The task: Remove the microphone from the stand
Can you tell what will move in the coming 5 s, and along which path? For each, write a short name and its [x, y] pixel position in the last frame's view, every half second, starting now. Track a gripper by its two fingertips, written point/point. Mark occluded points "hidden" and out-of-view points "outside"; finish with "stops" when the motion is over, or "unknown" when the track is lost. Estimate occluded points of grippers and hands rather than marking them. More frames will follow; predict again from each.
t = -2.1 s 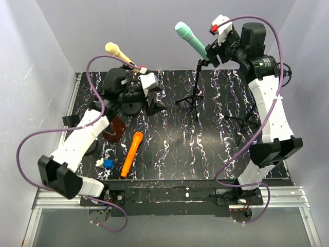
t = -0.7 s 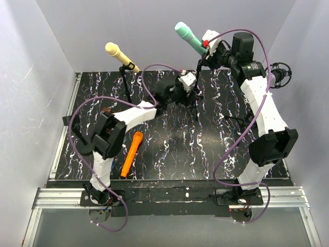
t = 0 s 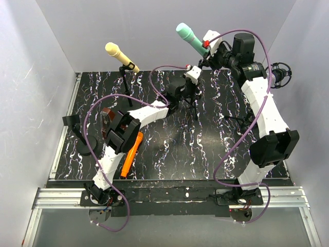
mint green microphone: [193, 41] [185, 53] [172, 72] [166, 84] [168, 85] [170, 86] [170, 87] [169, 86] [170, 85] [170, 83] [171, 82]
small black tripod stand with clip: [194, 91] [190, 101] [182, 118] [178, 127] [178, 128] [179, 128] [179, 128] stops
robot's left gripper: [199, 82]/[200, 83] [192, 92]/[194, 93] [185, 114]/[186, 116] [175, 114]/[183, 125] [165, 107]/[177, 123] [166, 91]/[177, 110] [168, 73]/[180, 89] [168, 78]/[174, 86] [170, 76]/[175, 85] stops
robot's right gripper: [203, 60]/[207, 53] [194, 72]/[198, 65] [183, 90]/[186, 83] [179, 109]/[183, 93] [181, 117]/[185, 99] [186, 122]/[189, 104] [185, 120]/[190, 104] [184, 112]/[188, 99] [183, 110]/[188, 95] [181, 107]/[183, 96] [182, 110]/[184, 98]

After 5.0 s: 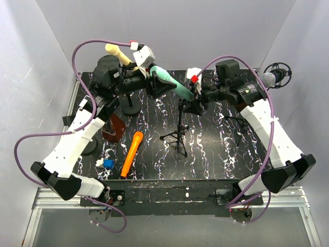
mint green microphone: [171, 82] [171, 82] [160, 73] [150, 66] hidden [120, 139] [116, 148] [121, 149] stops
orange microphone: [132, 154] [132, 154] [132, 154] [132, 154] [132, 154] [132, 154] [133, 154] [137, 154] [142, 156] stops
blue and white block: [105, 163] [105, 163] [105, 163] [105, 163] [105, 163] [105, 163] [103, 164] hidden [98, 164] stops
robot's left gripper: [171, 74]/[176, 83] [172, 74]/[176, 83] [161, 55]/[167, 64] [143, 61]/[150, 72] [130, 100]/[135, 110] [126, 130]/[130, 138] [119, 137]/[125, 143] [123, 138]/[130, 143] [129, 125]/[142, 133] [169, 101]/[174, 115] [184, 106]/[186, 111]
robot's right gripper: [182, 111]/[184, 98] [185, 109]/[186, 100] [188, 109]/[189, 102] [190, 109]/[195, 95] [195, 101]/[204, 85] [196, 107]/[205, 92] [197, 107]/[205, 92] [198, 113]/[207, 98] [199, 127]/[207, 116] [193, 134]/[199, 128] [187, 129]/[193, 127]

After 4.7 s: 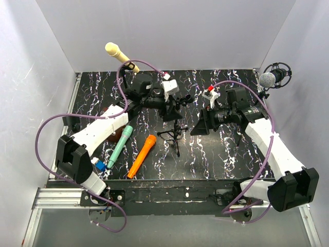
small black tripod stand with clip: [177, 125] [175, 121] [172, 118] [170, 115] [169, 115] [170, 113] [172, 111] [170, 113] stops
orange microphone: [142, 156] [142, 156] [143, 157] [144, 157] [144, 157] [144, 157] [144, 159] [142, 162] stops
robot's left gripper: [179, 106]/[183, 117] [180, 101]/[183, 106] [171, 95]/[176, 98] [170, 95]/[175, 98] [168, 93]/[174, 96] [167, 92]/[173, 95] stops
robot's right gripper: [190, 133]/[196, 128] [184, 126]/[190, 127] [179, 117]/[183, 120] [175, 114]/[178, 117] [171, 115]/[173, 117] [171, 114]/[172, 115] [171, 114]/[173, 111] [176, 121]/[177, 107] [174, 119]/[179, 109] [172, 118]/[177, 116] [174, 114]/[178, 114]

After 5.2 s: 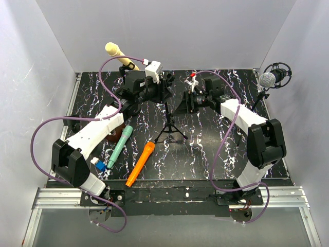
small black tripod stand with clip: [169, 114] [169, 114] [170, 114] [170, 114] [171, 114] [171, 114] [172, 114] [173, 116] [173, 119] [173, 122] [176, 117]
robot's left gripper: [167, 92]/[172, 94] [166, 92]/[172, 94] [167, 92]/[172, 94] [167, 93]/[172, 95] [167, 93]/[173, 95] [168, 93]/[173, 95] [168, 93]/[173, 95] [173, 94]/[179, 97] [170, 94]/[181, 109] [160, 105]/[171, 119] [173, 110]/[178, 115]
robot's right gripper: [173, 114]/[177, 113] [173, 113]/[178, 113] [172, 114]/[176, 113] [178, 133]/[184, 131] [178, 125]/[184, 121] [173, 115]/[180, 112] [175, 120]/[181, 117] [186, 123]/[192, 117] [195, 123]/[202, 113] [191, 116]/[198, 108] [194, 115]/[202, 107]

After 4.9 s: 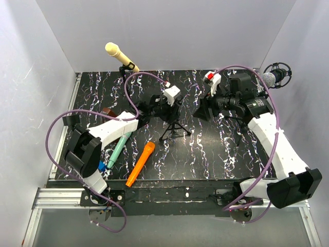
small black tripod stand with clip: [175, 119] [181, 105] [187, 97] [188, 96] [188, 96] [188, 96] [188, 96] [188, 96] [187, 97] [182, 102] [175, 111]
silver-headed black microphone on shock-mount tripod: [262, 96] [262, 96] [262, 96] [262, 96] [262, 96] [262, 96] [262, 96] [262, 96] [261, 94] [256, 90] [251, 92]
robot's left gripper: [172, 110]/[178, 116] [184, 96]/[186, 98] [180, 85]/[188, 91] [177, 92]/[186, 99] [187, 86]/[192, 91] [185, 88]/[189, 91] [181, 89]/[187, 94] [180, 91]/[187, 96] [184, 92]/[185, 93] [175, 100]/[176, 101] [171, 107]/[172, 108]
robot's right gripper: [193, 114]/[201, 106] [196, 117]/[205, 109] [197, 119]/[206, 110] [198, 105]/[209, 100] [198, 93]/[211, 92] [200, 94]/[212, 94] [200, 95]/[211, 96] [200, 94]/[212, 95] [200, 96]/[212, 97] [195, 93]/[204, 97] [185, 98]/[195, 100]

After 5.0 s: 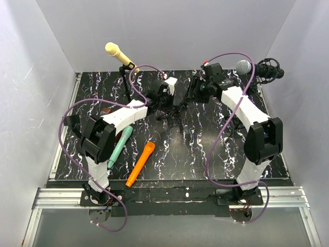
small black tripod stand with clip: [174, 111] [169, 115] [165, 120] [163, 121] [162, 123] [161, 123] [161, 122] [161, 120] [167, 107] [174, 92] [181, 78]
silver-headed black microphone on shock-mount tripod: [250, 93] [252, 104] [240, 99] [249, 102] [252, 103] stops
robot's left gripper: [171, 107]/[172, 108] [166, 108]/[167, 109] [161, 114]/[162, 115] [159, 115]/[161, 116] [158, 117]/[159, 117] [156, 117]/[158, 117] [156, 117]/[158, 117] [156, 118]/[158, 118] [153, 113]/[166, 118] [152, 110]/[165, 117] [151, 109]/[164, 117]
robot's right gripper: [185, 98]/[194, 101] [183, 108]/[193, 109] [169, 109]/[179, 111] [176, 107]/[186, 109] [166, 111]/[178, 110] [164, 108]/[173, 109] [167, 107]/[176, 109] [166, 108]/[166, 108] [168, 90]/[168, 90] [170, 56]/[170, 56] [178, 58]/[180, 57]

